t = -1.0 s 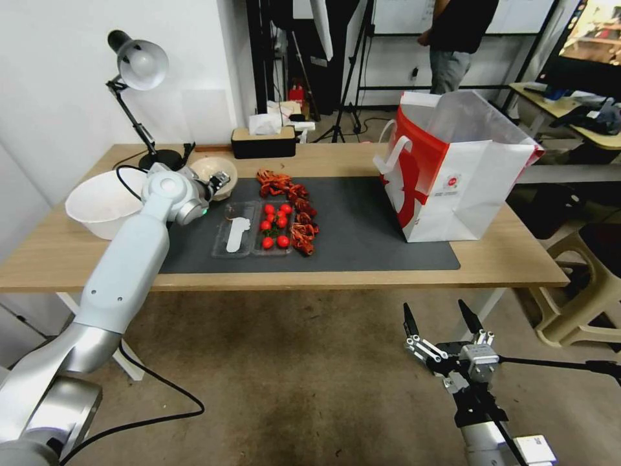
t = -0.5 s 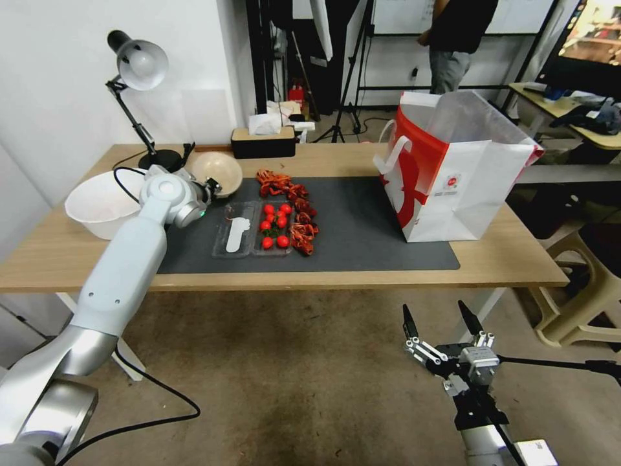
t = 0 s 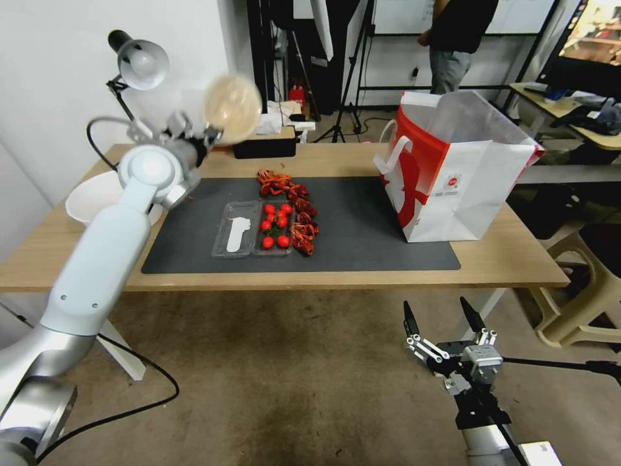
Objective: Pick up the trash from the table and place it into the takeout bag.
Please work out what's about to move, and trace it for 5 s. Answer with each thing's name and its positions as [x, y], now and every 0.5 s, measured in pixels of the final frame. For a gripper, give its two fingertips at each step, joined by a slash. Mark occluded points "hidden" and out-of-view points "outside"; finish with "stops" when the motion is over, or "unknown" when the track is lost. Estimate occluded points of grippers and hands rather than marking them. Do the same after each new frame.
beige paper bowl: [233, 109] [349, 88] [466, 68] [444, 112] hidden hidden hidden hidden hidden hidden hidden
robot's left gripper: [226, 121]/[226, 121] [322, 55]/[323, 55] [423, 77]/[423, 77] [417, 78]/[425, 86] [406, 66]/[433, 92] [331, 90]/[372, 111] [190, 195]/[235, 203] [161, 249]/[210, 247] [141, 279]/[190, 275] [134, 294]/[184, 289] [133, 294]/[183, 289]
robot's right gripper: [462, 297]/[408, 301] [471, 296]/[415, 299] [479, 296]/[421, 298] [478, 296]/[420, 298] [475, 296]/[417, 298] [473, 295]/[415, 298] [470, 289]/[411, 294] [475, 287]/[417, 290] [463, 288]/[417, 288] [453, 281]/[410, 281] [452, 281]/[410, 281]

